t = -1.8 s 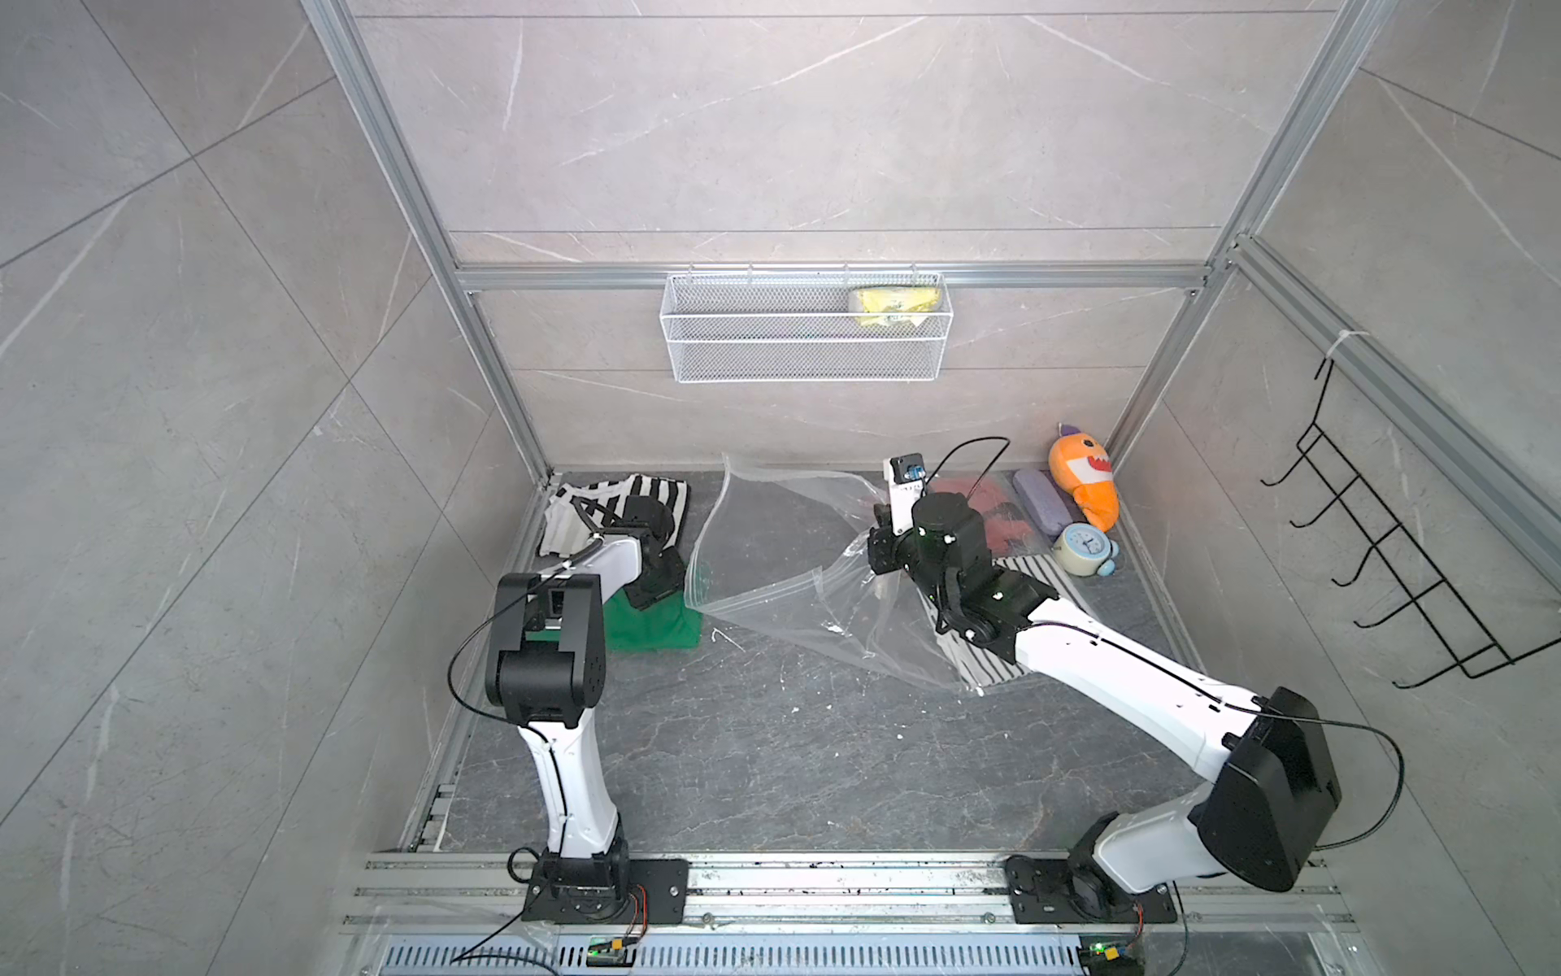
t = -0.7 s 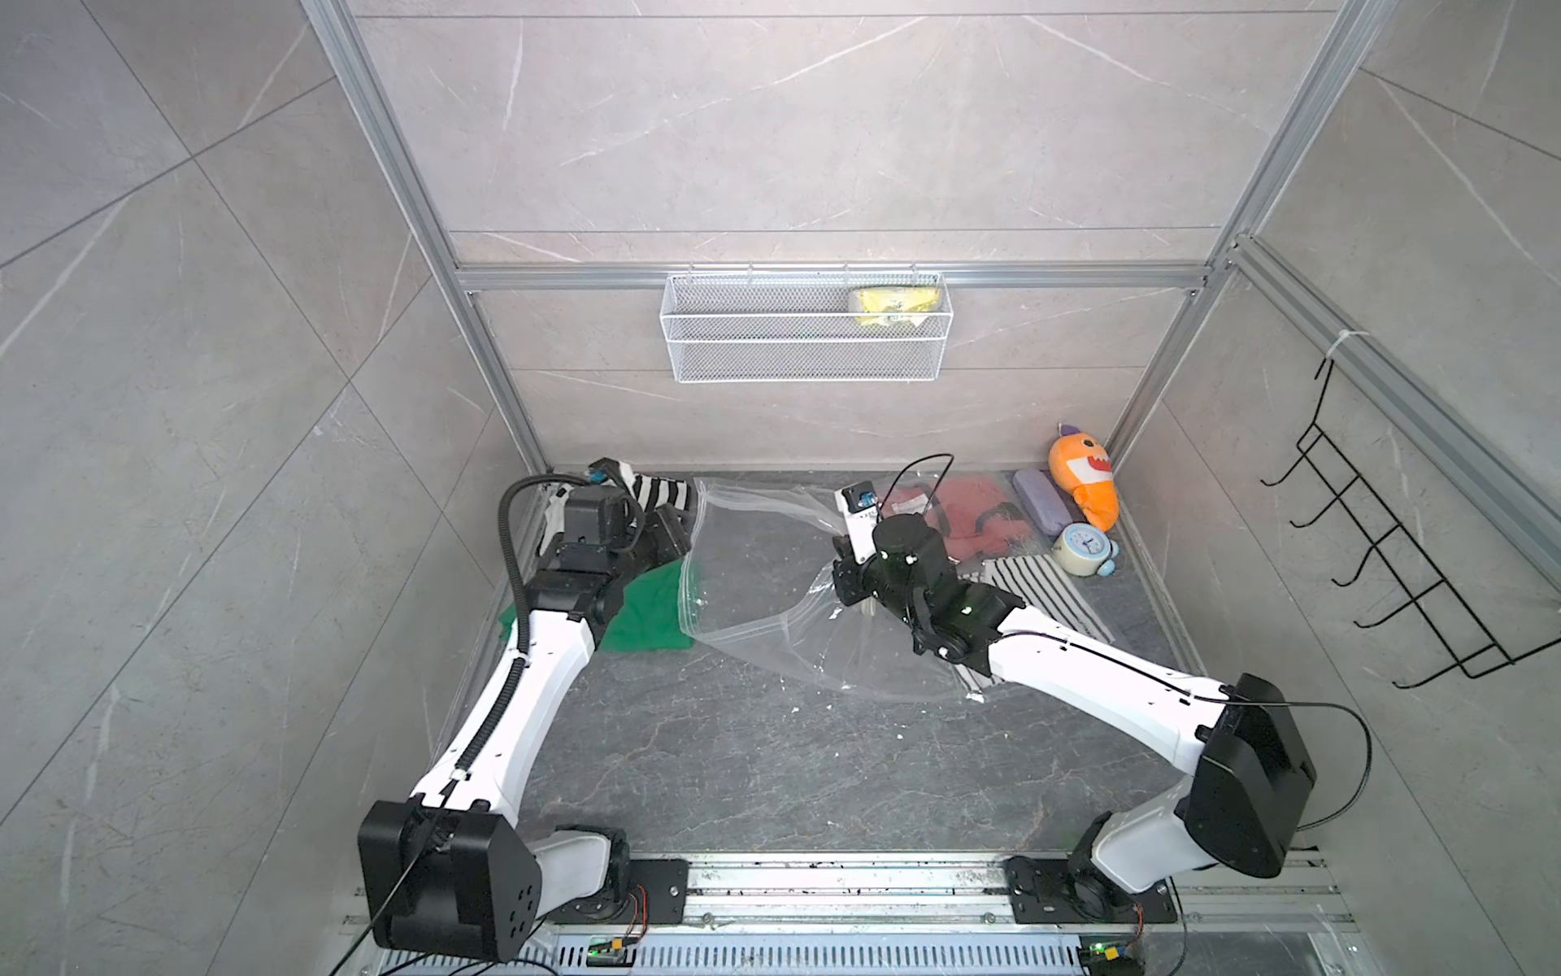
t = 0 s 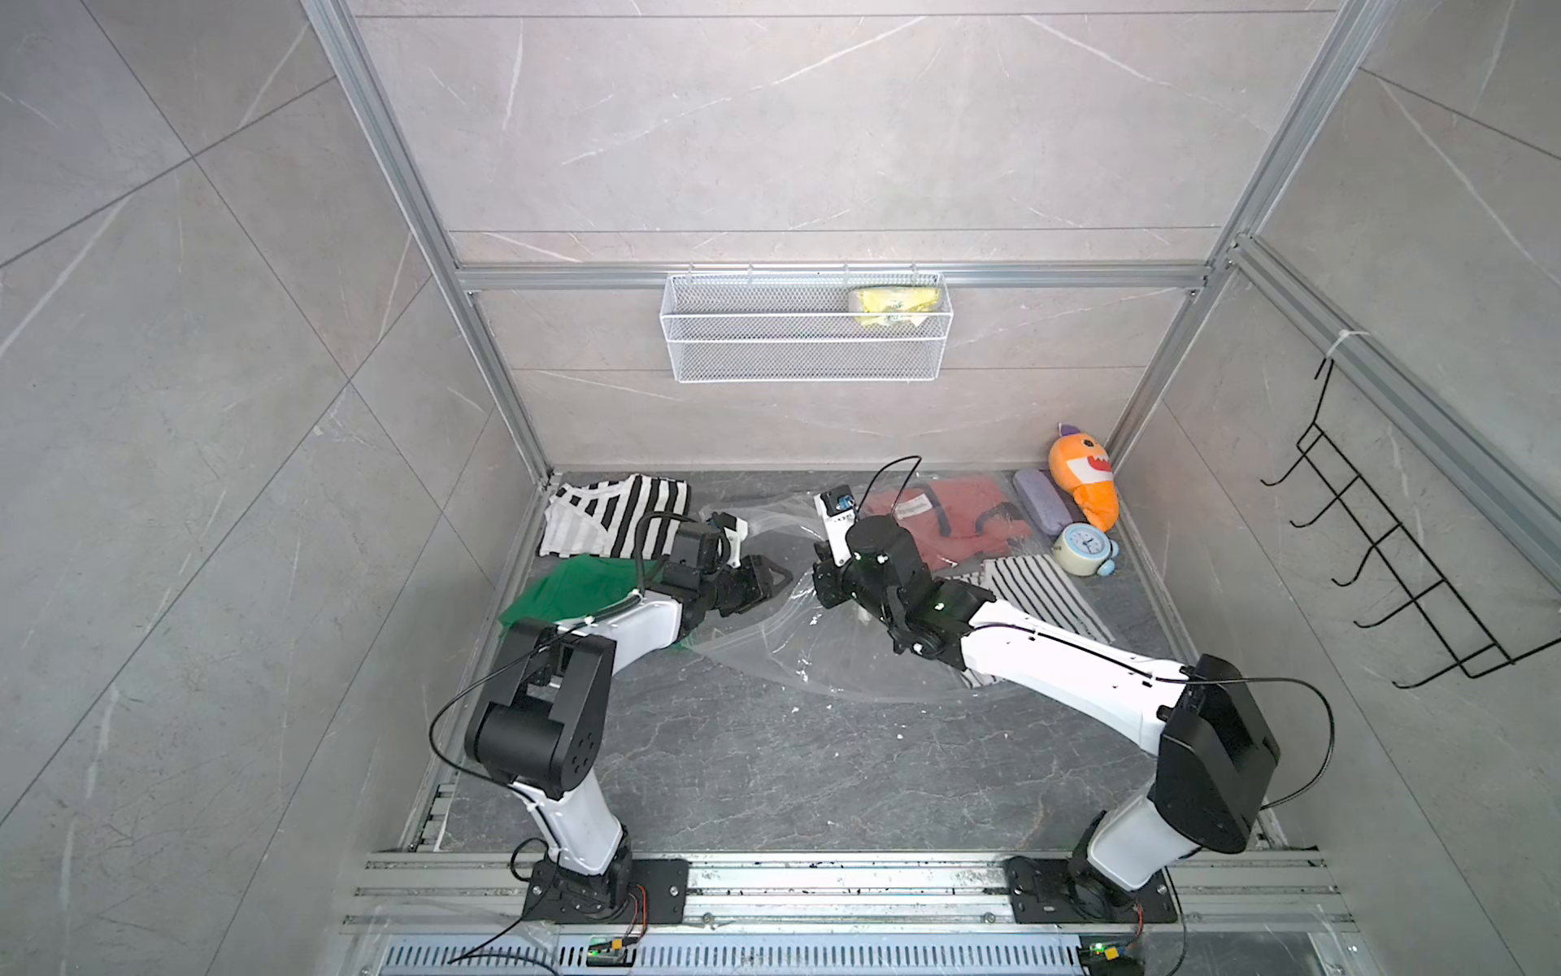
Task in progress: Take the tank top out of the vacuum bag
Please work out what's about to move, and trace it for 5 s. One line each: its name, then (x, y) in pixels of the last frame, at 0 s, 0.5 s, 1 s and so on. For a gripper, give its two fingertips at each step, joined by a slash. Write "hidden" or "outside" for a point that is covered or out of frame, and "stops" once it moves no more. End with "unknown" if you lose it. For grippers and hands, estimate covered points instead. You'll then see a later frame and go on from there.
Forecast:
robot's left gripper: (777, 586)/(793, 578) (799, 582)/(813, 574) (780, 573)/(794, 568) (796, 600)/(806, 596) (828, 585)/(841, 577) (861, 585)/(878, 572) (878, 570)/(896, 558) (889, 556)/(910, 542) (897, 551)/(917, 539) (910, 553)/(913, 552) (906, 560)/(906, 559)
robot's right gripper: (816, 546)/(819, 545) (806, 541)/(808, 540) (811, 534)/(813, 533) (809, 537)/(811, 536) (802, 543)/(804, 542) (795, 548)/(797, 547) (790, 555)/(792, 554) (785, 562)/(787, 561) (780, 565)/(781, 564) (779, 569)/(780, 568) (790, 566)/(812, 554)

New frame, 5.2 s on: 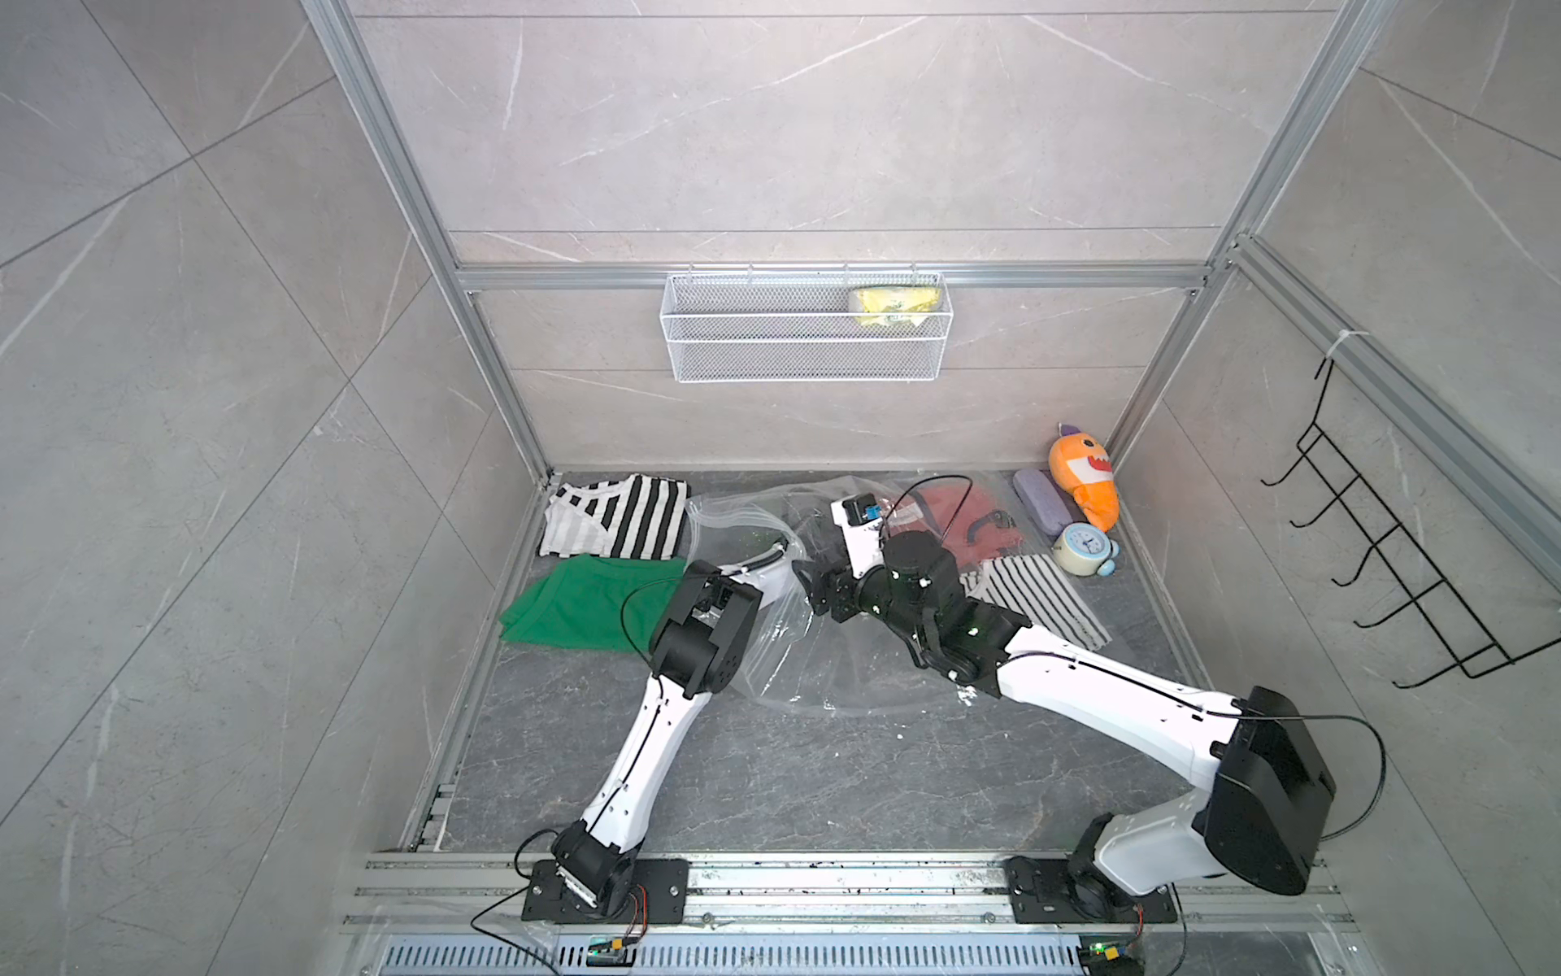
clear plastic vacuum bag: (881, 593) (877, 593) (870, 596) (857, 602) (845, 607) (836, 618) (832, 625) (832, 623) (832, 622) (837, 615) (856, 605)
red tank top: (949, 525) (923, 537) (900, 547) (869, 556) (847, 563) (825, 572) (815, 576) (815, 576) (820, 573) stops
thin-striped white tank top: (1019, 617) (1005, 621) (995, 624) (981, 628) (970, 628) (966, 627) (969, 626) (972, 625) stops
robot's left gripper: (900, 563)/(901, 562) (879, 560)/(880, 560) (858, 579)/(858, 578) (825, 603)/(826, 603) (798, 585)/(798, 585) (782, 622)/(783, 622) (780, 593)/(780, 593) (779, 598)/(780, 597) (788, 596)/(788, 595) stops
robot's right gripper: (794, 564)/(835, 544) (875, 528)/(927, 525) (879, 534)/(930, 533) (885, 546)/(935, 545) (890, 576)/(935, 577) (901, 582)/(943, 586) (828, 573)/(863, 565) (709, 607)/(749, 583) (693, 611)/(726, 592) (725, 589)/(735, 585) (784, 572)/(786, 571)

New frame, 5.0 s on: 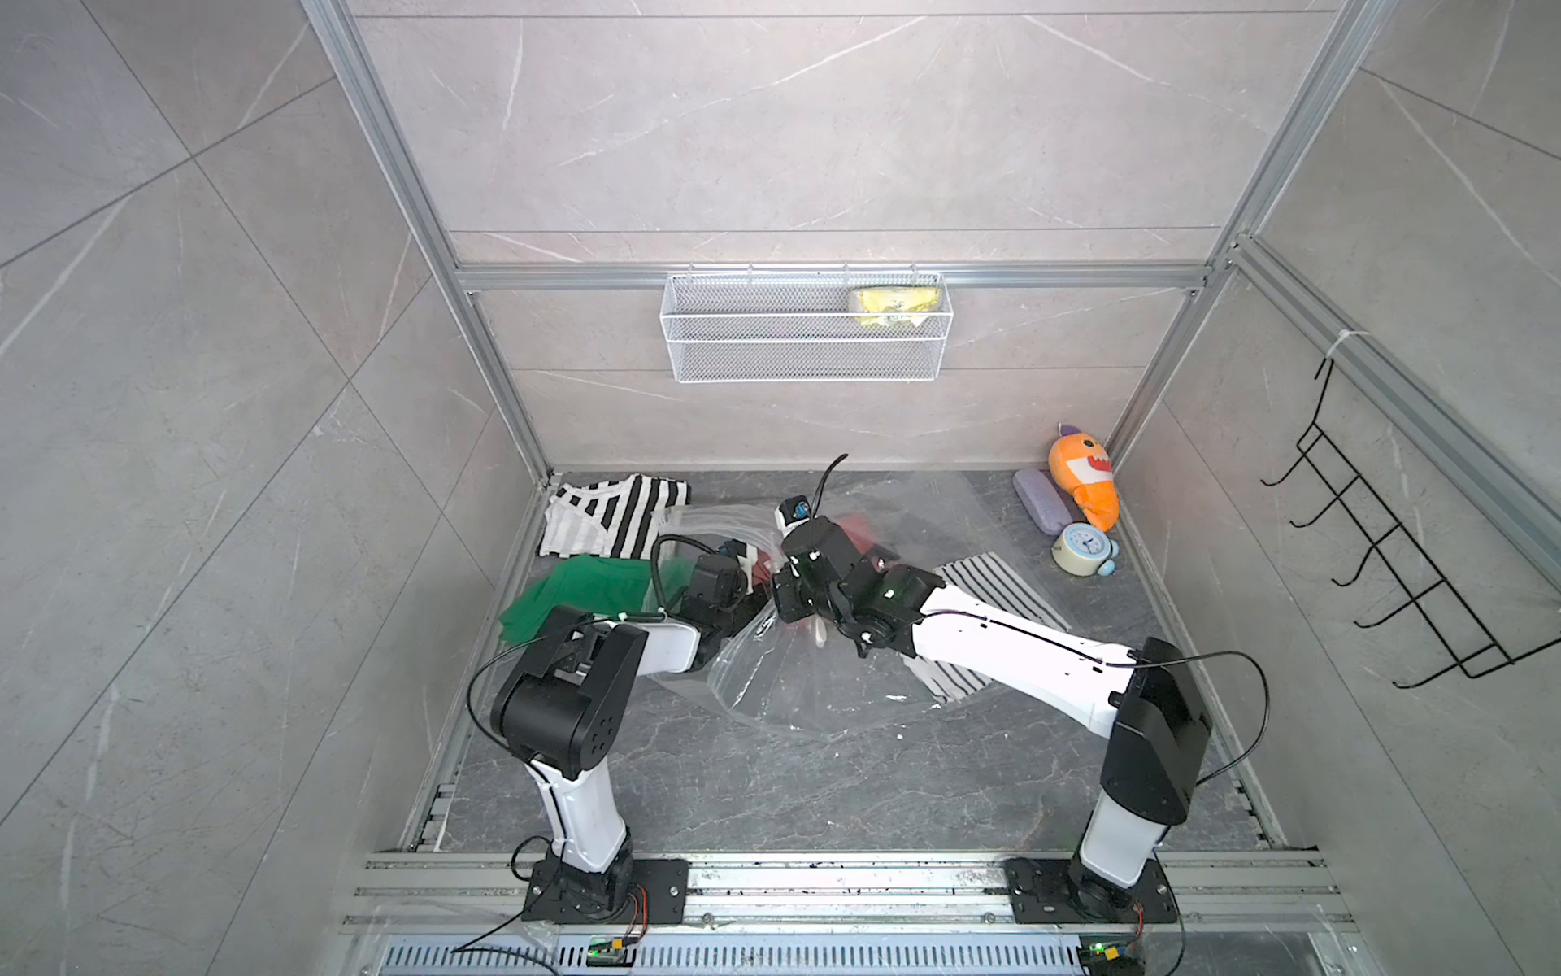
red tank top: (827, 566) (848, 556) (841, 560) (793, 580) (758, 603) (738, 633) (714, 658) (689, 680) (667, 695) stops
robot's left gripper: (794, 604)/(794, 604) (825, 586)/(826, 585) (810, 594)/(811, 593) (769, 607)/(770, 607) (734, 621)/(735, 621) (700, 655)/(701, 655) (668, 691)/(669, 690) (631, 717)/(631, 716) (595, 729)/(596, 728) (572, 718)/(587, 695) (616, 715)/(628, 698)
robot's right gripper: (784, 572)/(786, 571) (832, 558)/(834, 558) (829, 565)/(832, 565) (828, 576)/(830, 575) (819, 591)/(821, 590) (807, 624)/(809, 623) stops

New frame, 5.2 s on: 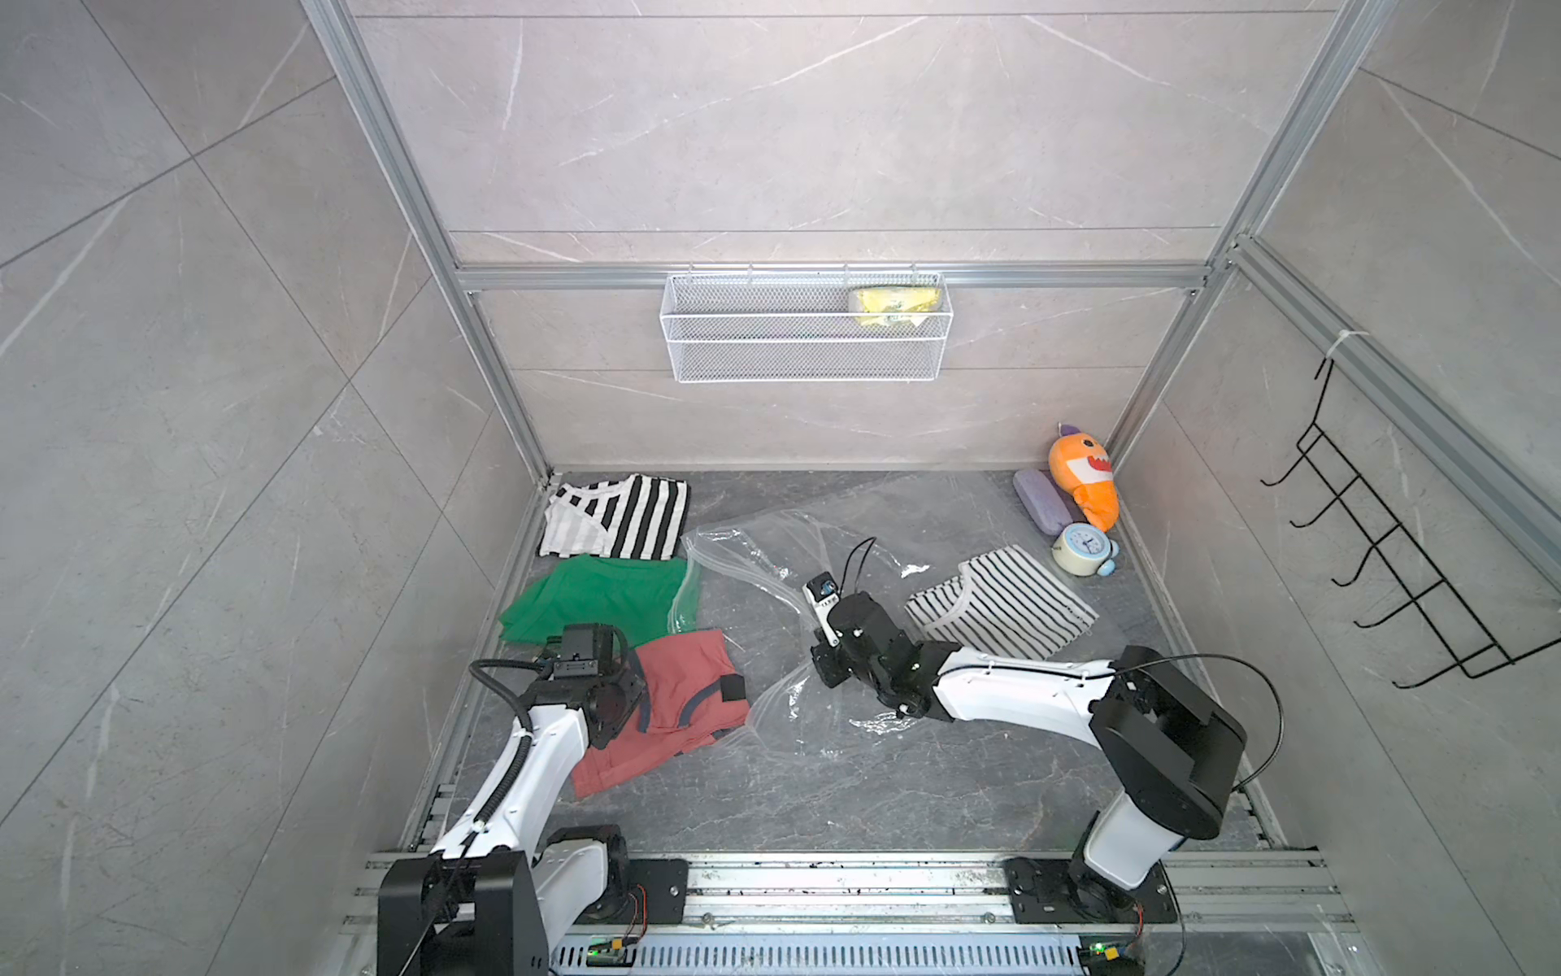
red tank top: (656, 703) (650, 703) (632, 705) (612, 708) (610, 708) (608, 709) (603, 712) (597, 714) (591, 717) stops
robot's left gripper: (616, 712)/(627, 694) (605, 720)/(613, 701) (584, 718)/(591, 698) (557, 714)/(563, 694) (618, 677)/(632, 659) (629, 710)/(642, 691) (607, 726)/(618, 705) (594, 707)/(610, 688) (621, 705)/(638, 688) (617, 707)/(633, 689) (607, 703)/(621, 685)

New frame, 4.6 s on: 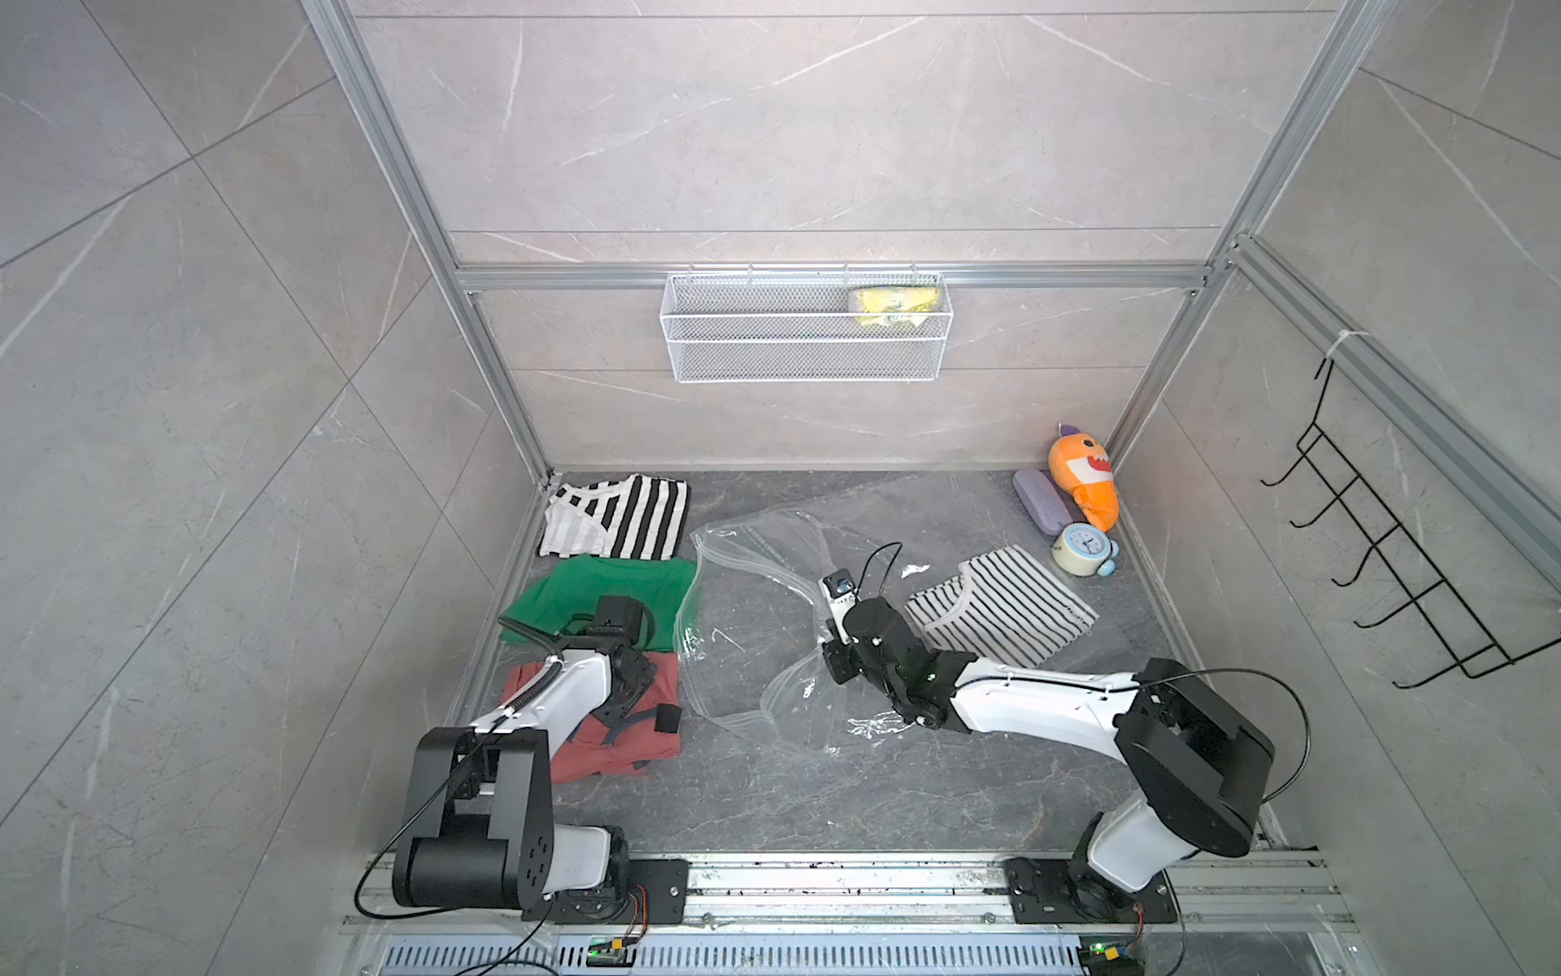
robot's left gripper: (614, 706)/(629, 687) (606, 703)/(620, 685) (594, 646)/(611, 627) (732, 583)/(742, 579) (775, 609)/(780, 608) (816, 616)/(821, 615) (869, 625)/(890, 619) (906, 618)/(927, 611) (925, 622)/(941, 617) (932, 623)/(933, 623) (926, 627)/(927, 627)
robot's right gripper: (829, 622)/(831, 621) (830, 620)/(831, 619) (830, 618)/(832, 617) (801, 592)/(803, 591) (796, 577)/(798, 575) (783, 577)/(785, 576) (766, 569)/(768, 568) (762, 559)/(764, 558) (759, 553)/(761, 551) (761, 554)/(784, 540) (890, 529)/(957, 516)

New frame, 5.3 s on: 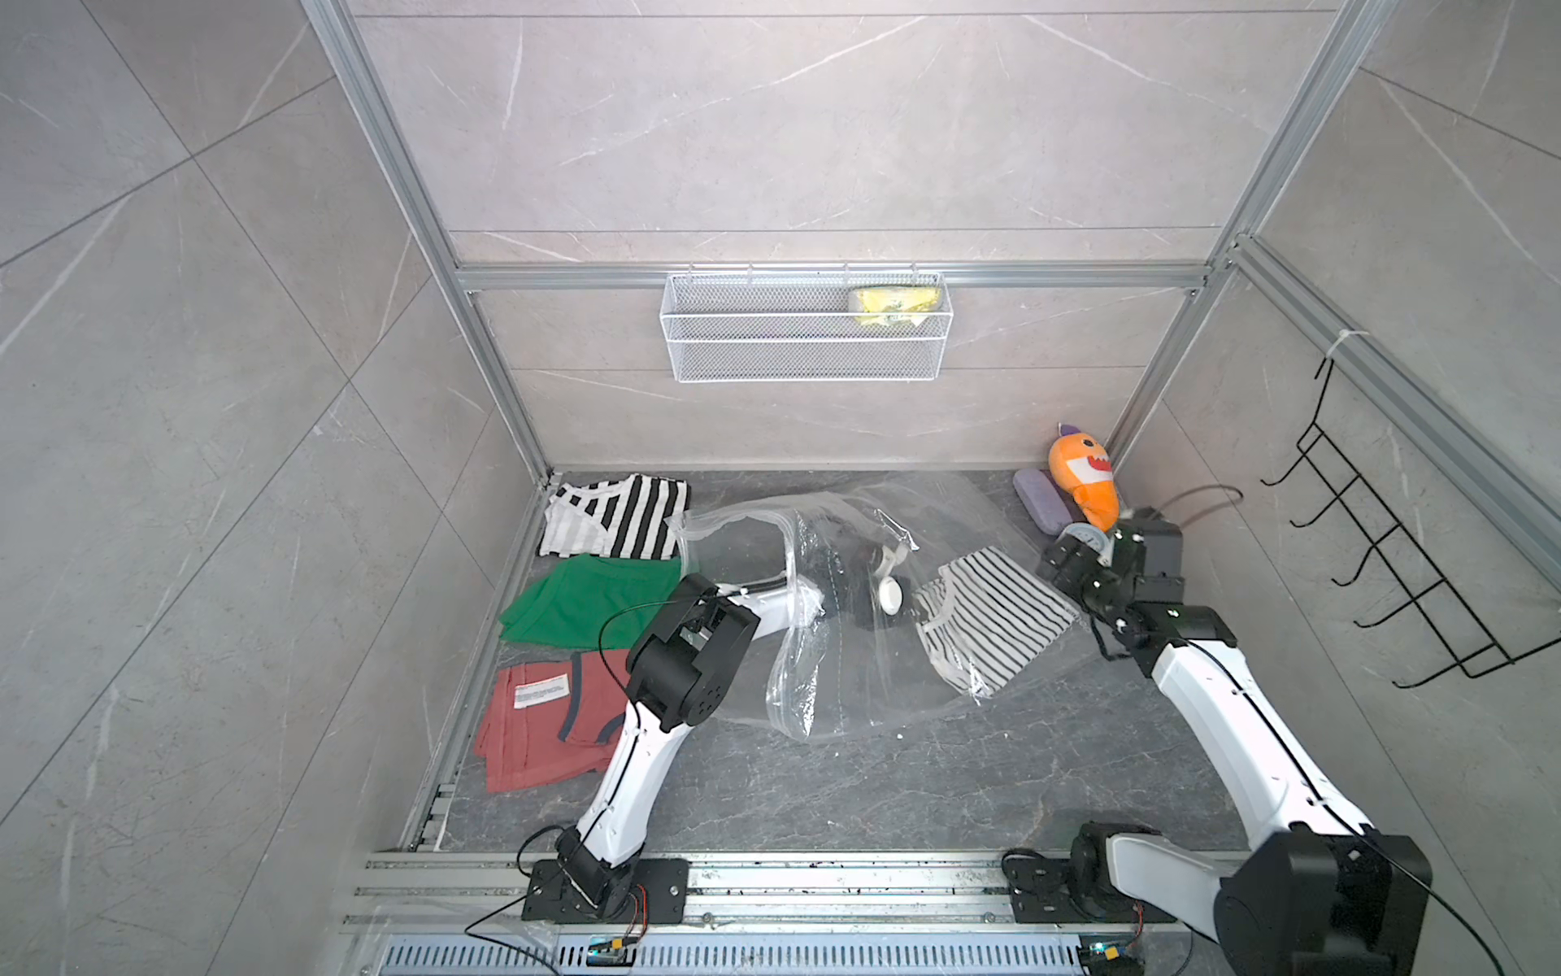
clear plastic vacuum bag: (871, 610) (863, 615) (863, 617) (880, 619) (900, 622) (916, 628) (914, 630) (907, 631) (900, 632) stops
thin-striped white tank top: (993, 620) (968, 617) (958, 617) (925, 616) (885, 615) (845, 623) (829, 623) (819, 622) (810, 620) (795, 620) (768, 625)
small pale blue alarm clock: (1085, 549) (1085, 549) (1085, 549) (1090, 549) (1095, 549) (1113, 551) stops
robot's left gripper: (926, 617)/(927, 617) (900, 612)/(901, 612) (895, 612)/(896, 612) (867, 605)/(868, 605) (820, 610)/(821, 610) (777, 615)/(778, 615) (753, 619)/(754, 619) (754, 606)/(755, 606) (744, 607)/(745, 607) (730, 609)/(731, 609) (707, 604)/(709, 604)
robot's right gripper: (1042, 551)/(1089, 583) (1028, 656)/(1049, 697) (1034, 670)/(1035, 671) (1062, 649)/(1063, 651) (1080, 664)/(1081, 666) (1103, 682)/(1104, 684) (1101, 670)/(1127, 705) (999, 567)/(1032, 579) (905, 579)/(937, 581) (911, 605)/(941, 609) (926, 606)/(954, 617)

